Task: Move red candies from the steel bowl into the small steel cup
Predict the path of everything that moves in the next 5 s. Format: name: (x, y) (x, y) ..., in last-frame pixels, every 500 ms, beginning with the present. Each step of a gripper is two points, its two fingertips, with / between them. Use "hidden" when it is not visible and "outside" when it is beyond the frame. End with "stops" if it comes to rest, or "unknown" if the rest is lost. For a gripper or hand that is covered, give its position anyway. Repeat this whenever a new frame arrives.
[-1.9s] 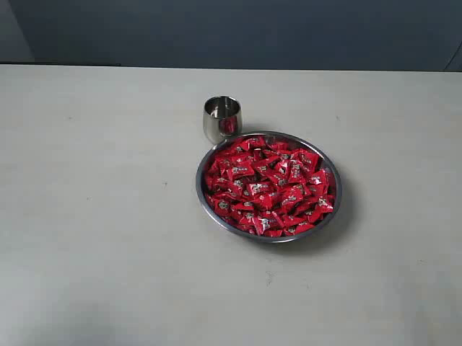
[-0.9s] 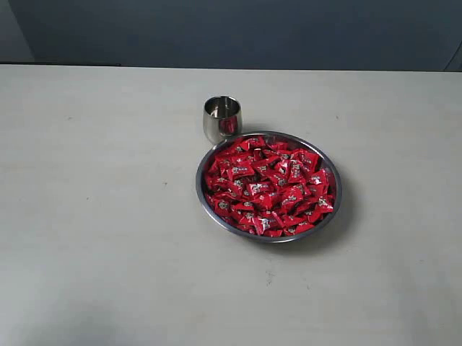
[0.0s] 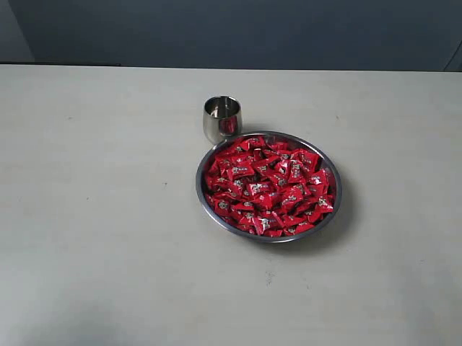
robot's right gripper: outside outside outside outside (359, 43)/(392, 52) (306, 90)/(335, 93) (279, 125)/(307, 125) (276, 125)/(304, 125) (277, 130)/(304, 130) (255, 144)/(282, 143) (261, 149)/(286, 145)

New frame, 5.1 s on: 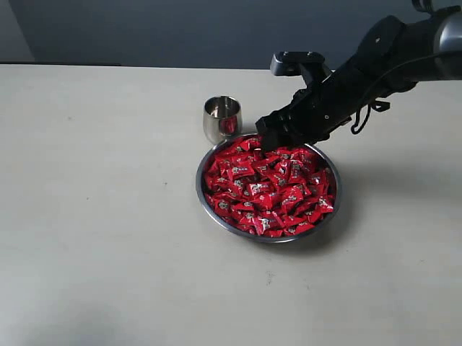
red wrapped candy: (280, 168) (280, 168) (280, 170) (279, 174) (278, 174) (278, 162) (275, 141) (271, 120) (258, 100) (231, 75) (219, 91)
robot's right gripper: (261, 149)/(285, 145) (262, 161)/(285, 157) (262, 166)/(286, 162) (263, 171)/(286, 167) (272, 168)/(279, 166) (277, 155)/(278, 155) (275, 136)/(275, 136) (269, 108)/(269, 108) (262, 78)/(263, 78) (221, 60)/(221, 60) (218, 83)/(218, 83)

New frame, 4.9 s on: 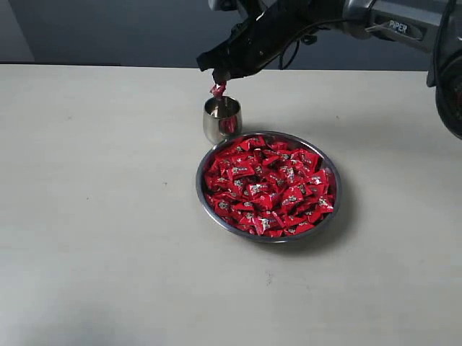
red wrapped candy: (218, 89) (223, 98) (223, 114) (223, 114) (223, 114) (223, 114) hidden hidden (223, 114) stops
robot's right gripper: (216, 79)/(216, 79) (220, 87)/(220, 87) (211, 96)/(228, 92) (231, 63)/(231, 63) (288, 92)/(288, 92) (308, 158)/(308, 158) (296, 158)/(296, 158) (299, 193)/(299, 193) (285, 194)/(308, 194) (283, 192)/(306, 192) (282, 193)/(304, 193)

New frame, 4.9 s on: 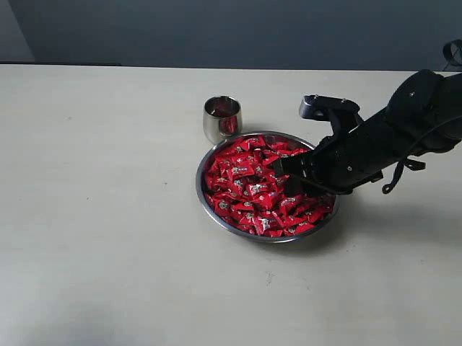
red wrapped candy: (289, 201) (286, 204) (277, 194) (249, 132) (226, 86) (225, 105) (224, 113) (224, 114) (224, 114) hidden hidden
robot's right gripper: (283, 192)/(306, 192) (275, 201)/(294, 201) (280, 200)/(280, 200) (268, 139)/(269, 139) (225, 87)/(225, 87) (218, 99)/(233, 97) (222, 86)/(236, 85) (263, 94)/(278, 92) (282, 150)/(298, 147) (256, 174)/(269, 168) (268, 166)/(279, 156)

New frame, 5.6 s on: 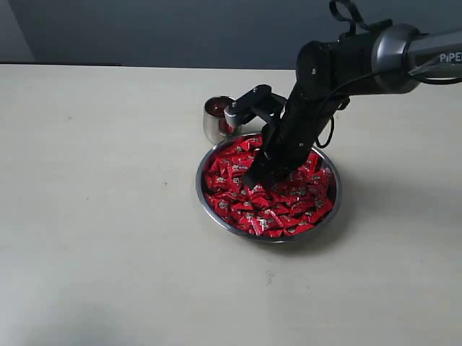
red wrapped candy: (257, 191) (258, 193) (262, 179) (266, 164) (258, 148) (243, 130) (227, 112) (223, 111) stops
robot's right gripper: (260, 187)/(271, 177) (261, 194)/(271, 184) (261, 194)/(270, 187) (262, 172)/(271, 165) (249, 102)/(259, 96) (214, 90)/(224, 86) (211, 105)/(229, 98) (213, 62)/(234, 55) (242, 71)/(264, 62) (260, 130)/(278, 115) (245, 123)/(259, 107)

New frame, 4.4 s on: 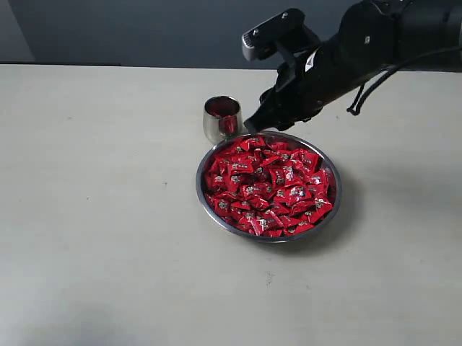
red wrapped candy: (241, 167) (241, 167) (242, 167) (243, 167) (244, 168) (246, 171) (247, 166) (260, 140) (254, 106) (237, 89) (225, 88)
robot's right gripper: (259, 122)/(279, 109) (250, 125)/(264, 109) (238, 148)/(252, 135) (227, 165)/(241, 152) (228, 175)/(241, 162) (231, 179)/(242, 168) (233, 178)/(241, 170) (249, 145)/(258, 137) (248, 101)/(259, 95) (223, 85)/(234, 81) (212, 91)/(223, 87)

